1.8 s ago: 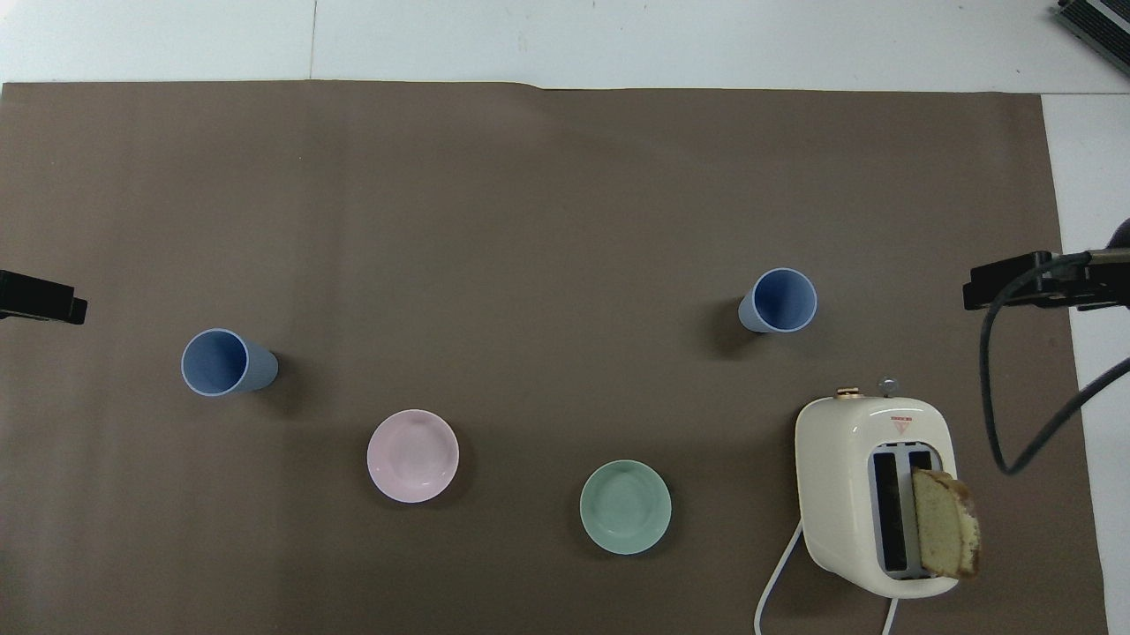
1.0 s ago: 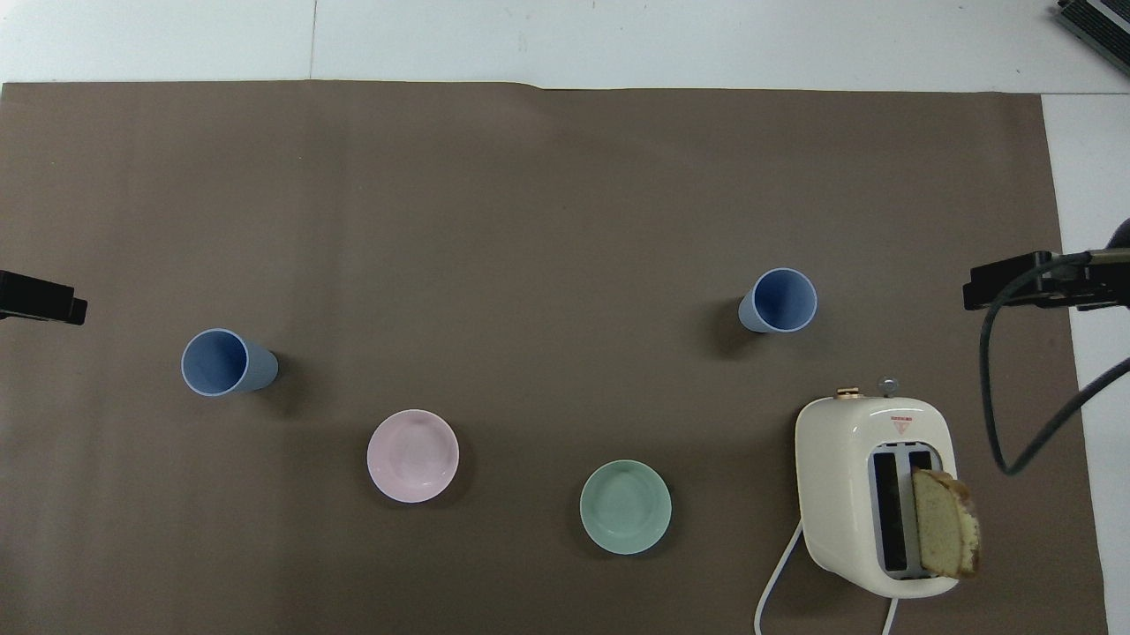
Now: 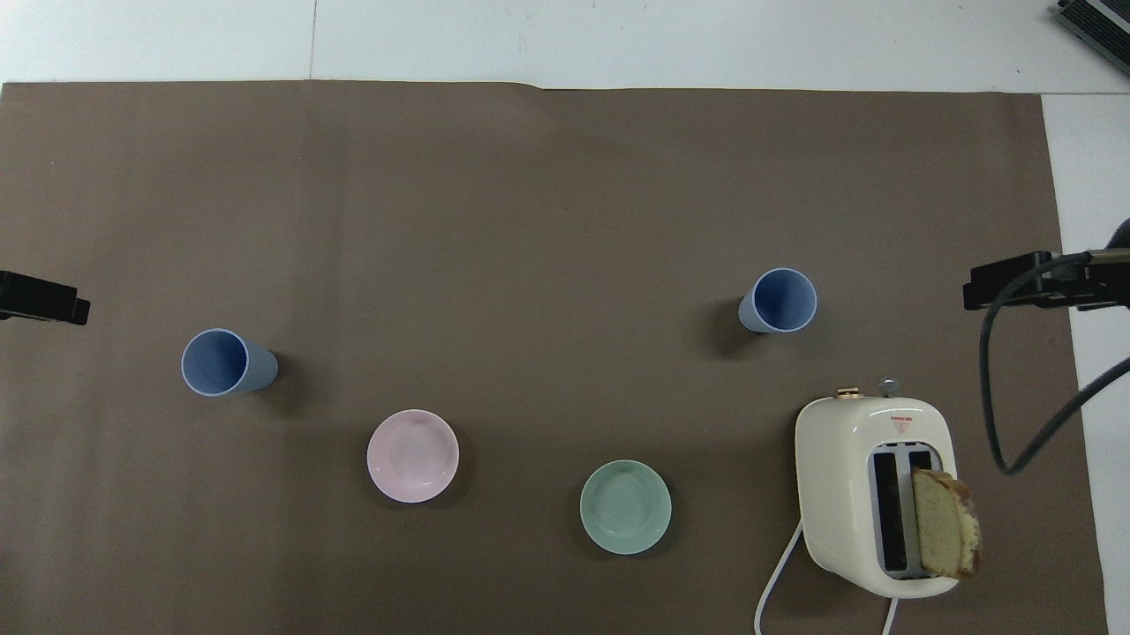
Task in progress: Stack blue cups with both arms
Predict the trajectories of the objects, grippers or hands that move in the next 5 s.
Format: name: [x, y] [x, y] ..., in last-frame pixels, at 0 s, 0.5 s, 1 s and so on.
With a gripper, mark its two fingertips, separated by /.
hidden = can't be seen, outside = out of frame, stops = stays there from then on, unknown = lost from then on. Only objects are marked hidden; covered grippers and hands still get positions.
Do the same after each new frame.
robot's left gripper: [72, 311]/outside [72, 311]/outside [72, 311]/outside [71, 311]/outside [71, 311]/outside [72, 312]/outside [80, 313]/outside [126, 329]/[37, 322] [170, 344]/[91, 339] [208, 354]/[136, 351] [224, 361]/[167, 360]

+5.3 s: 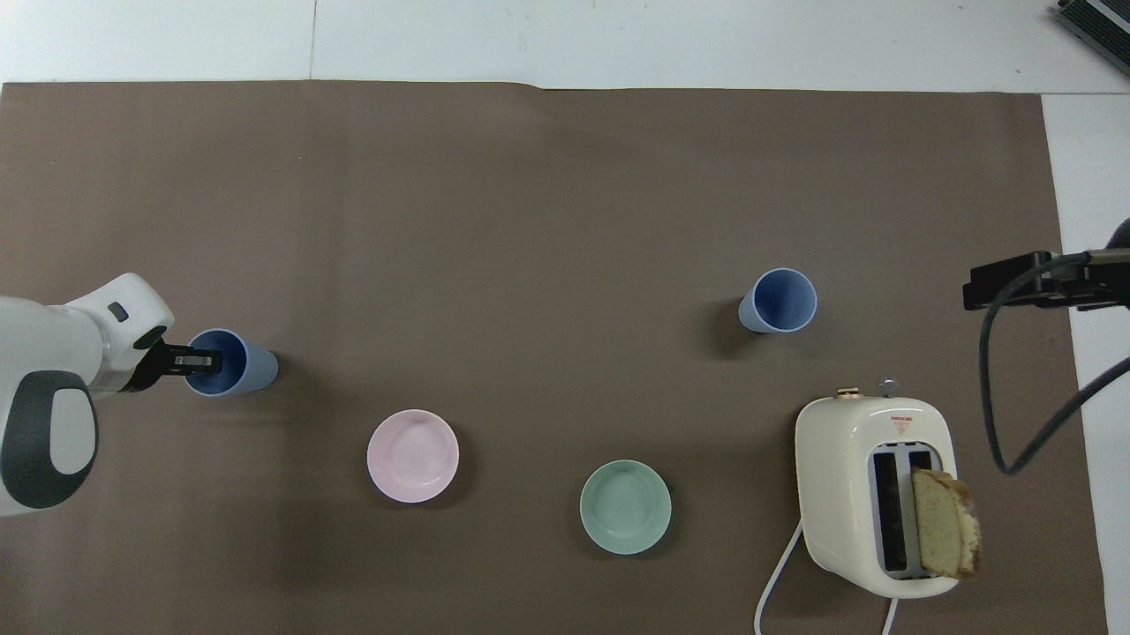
blue cup: [228, 362] [224, 352] [230, 311] [403, 272] [484, 263] [510, 280] stops
blue cup: [779, 302] [779, 302] [779, 302] [779, 302] [779, 302] [779, 302] [779, 302] [779, 302] [779, 302] [779, 302] [757, 287]
robot's left gripper: [215, 360]/[186, 359] [192, 345]/[189, 345] [220, 299]/[217, 299] [385, 276]/[382, 276] [467, 271]/[465, 271] [503, 284]/[476, 288] [473, 269]/[404, 281] [303, 260]/[222, 265] [164, 268]/[72, 268] [129, 269]/[30, 266] [129, 270]/[30, 267]
robot's right gripper: [1079, 297]/[973, 297] [1079, 297]/[973, 297] [1079, 297]/[973, 297] [1078, 297]/[973, 297] [1079, 297]/[973, 297] [1086, 297]/[980, 296] [1049, 293]/[951, 291] [916, 304]/[841, 303] [864, 302]/[798, 301] [831, 313]/[778, 314] [796, 300]/[793, 299]

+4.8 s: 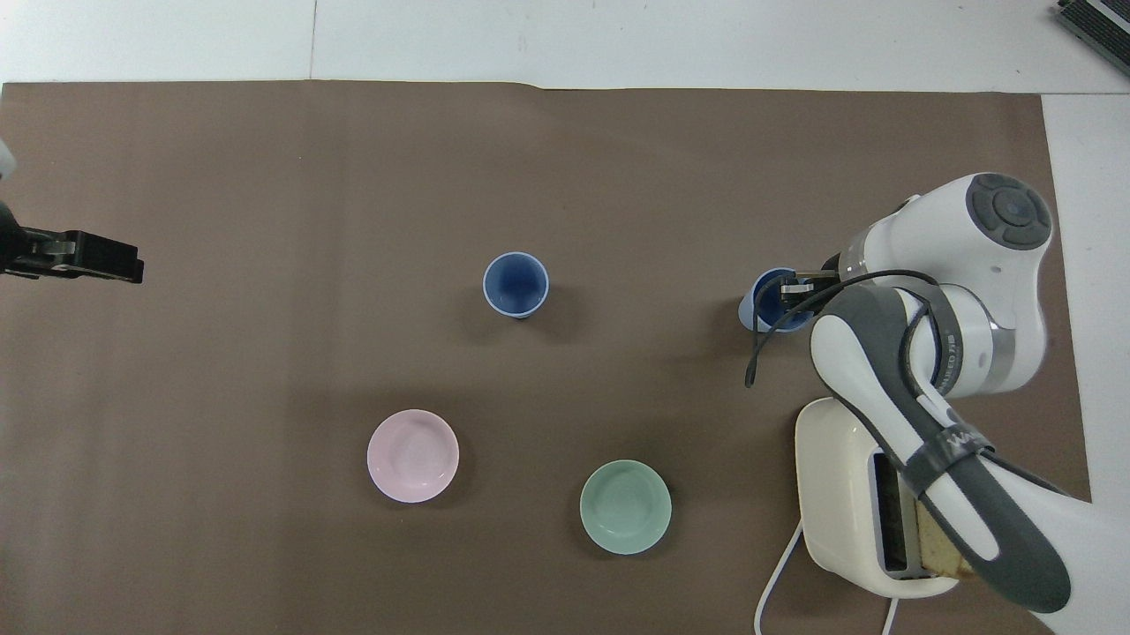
blue cup: [779, 302] [729, 269] [661, 247] [578, 251] [544, 258] [524, 272] [516, 278] stops
robot's left gripper: [129, 269]/[31, 266] [126, 277]/[28, 274] [114, 287]/[13, 284] stops
robot's right gripper: [807, 310]/[784, 309] [773, 273]/[770, 273] [670, 255]/[667, 255] [604, 259]/[600, 259] [549, 278]/[545, 277] [549, 284]/[546, 283] [549, 284]/[546, 283] [569, 283]/[531, 278] [614, 268]/[542, 260] [743, 237]/[660, 236] [890, 220]/[797, 223]

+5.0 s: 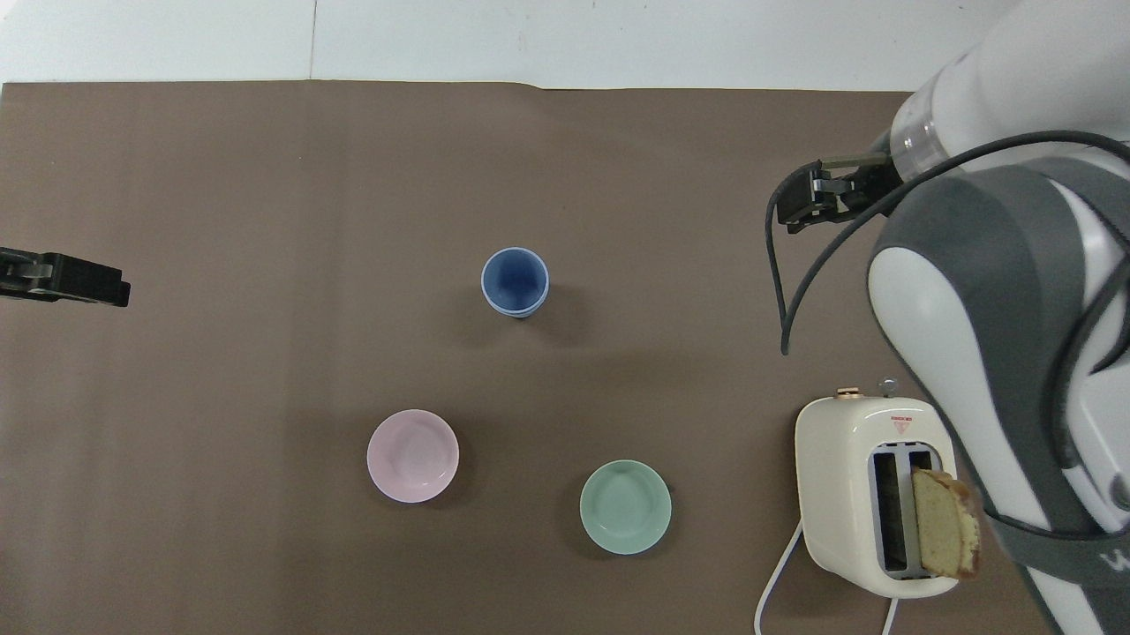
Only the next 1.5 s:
robot's right gripper: [889, 220]/[796, 223] [958, 246]/[861, 245] [1009, 278]/[908, 272] [1004, 279]/[904, 274]

